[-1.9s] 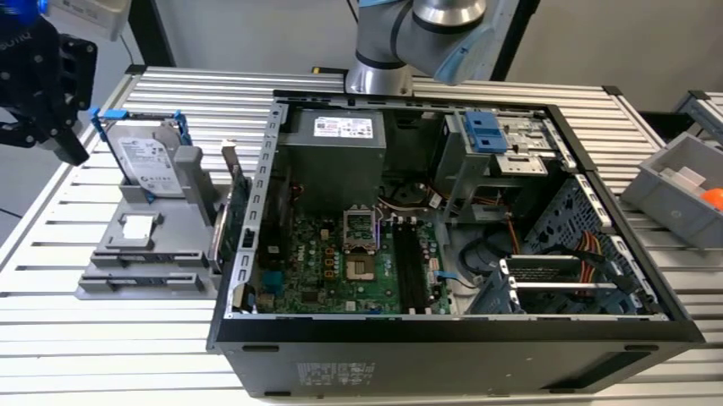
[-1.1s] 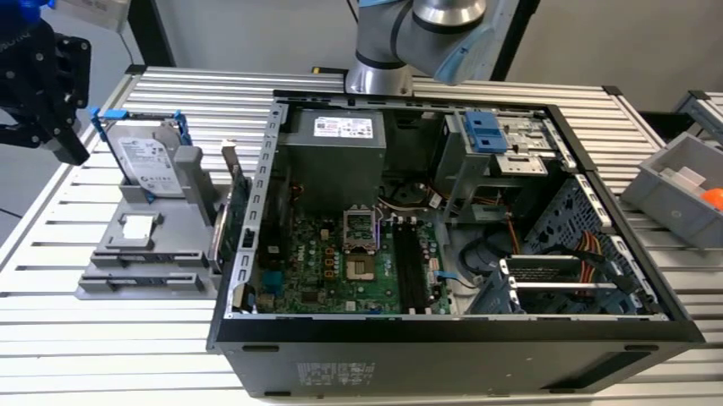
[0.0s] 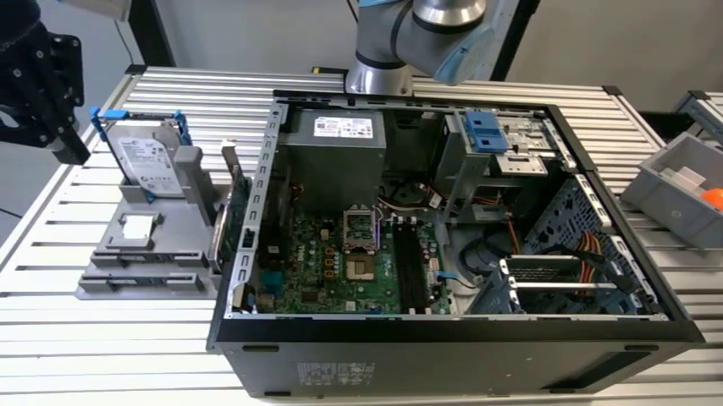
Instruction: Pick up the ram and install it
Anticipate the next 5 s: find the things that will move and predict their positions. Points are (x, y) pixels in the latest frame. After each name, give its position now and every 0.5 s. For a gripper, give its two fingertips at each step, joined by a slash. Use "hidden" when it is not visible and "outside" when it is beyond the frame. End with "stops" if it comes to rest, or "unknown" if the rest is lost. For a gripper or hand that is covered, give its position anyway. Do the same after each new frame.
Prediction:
gripper: (76, 156)/(76, 156) (75, 156)/(75, 156) (74, 156)/(74, 156) (74, 156)/(74, 156) (74, 156)/(74, 156) (74, 156)/(74, 156) (77, 130)/(60, 172) (79, 116)/(52, 181) stops

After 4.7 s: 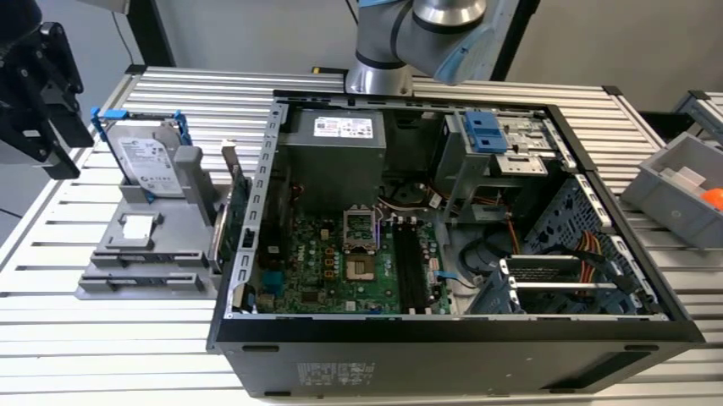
gripper: (82, 117)/(51, 183) (84, 120)/(53, 185) (86, 124)/(56, 189) (88, 128)/(59, 193) (89, 129)/(60, 194) (89, 130)/(61, 195) (89, 131)/(61, 196) (91, 133)/(63, 198) (93, 136)/(65, 201) (94, 139)/(67, 204) (96, 142)/(69, 206)

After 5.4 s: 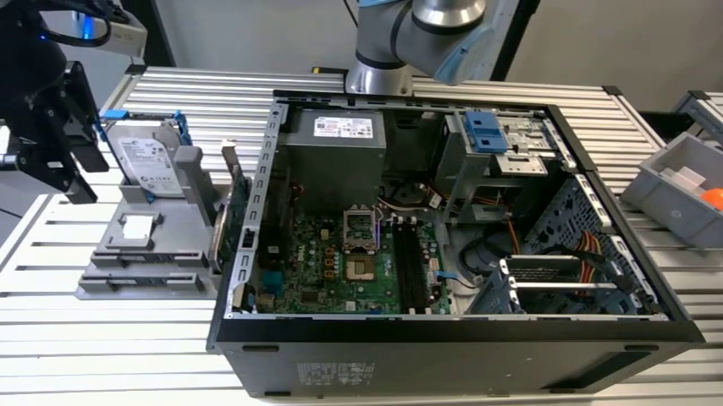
gripper: (97, 144)/(71, 209) (99, 148)/(74, 212) (101, 151)/(76, 215) (103, 154)/(78, 218) (105, 157)/(81, 221) (107, 161)/(83, 225) (109, 164)/(85, 228) (111, 167)/(88, 231) (116, 175)/(94, 238) (118, 178)/(96, 241) (120, 181)/(98, 244)

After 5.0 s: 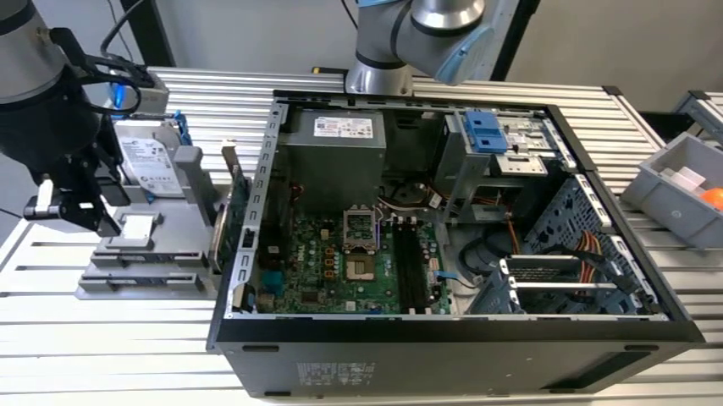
gripper: (120, 181)/(98, 244) (121, 185)/(100, 248) (122, 191)/(101, 254) (123, 196)/(103, 260) (126, 201)/(106, 264) (128, 204)/(108, 267) (130, 208)/(111, 270) (132, 211)/(113, 274) (134, 215)/(115, 277) (135, 220)/(117, 282) (136, 226)/(118, 288)

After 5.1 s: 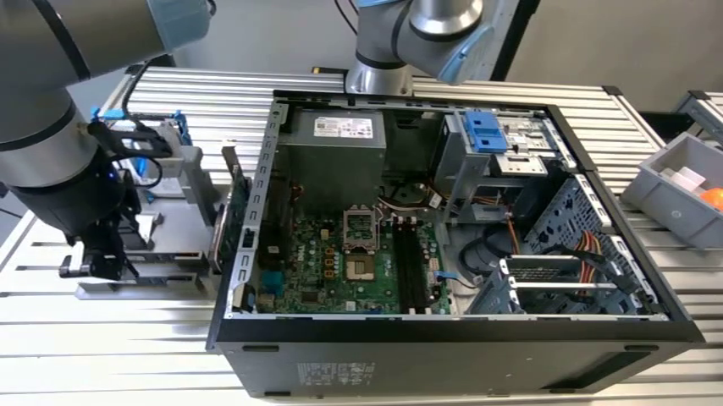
gripper: (136, 227)/(118, 289) (138, 231)/(120, 293) (140, 234)/(122, 296) (142, 237)/(123, 299) (144, 241)/(126, 303) (146, 245)/(129, 306) (147, 247)/(130, 308) (147, 248)/(131, 308) (143, 281)/(143, 281) stops

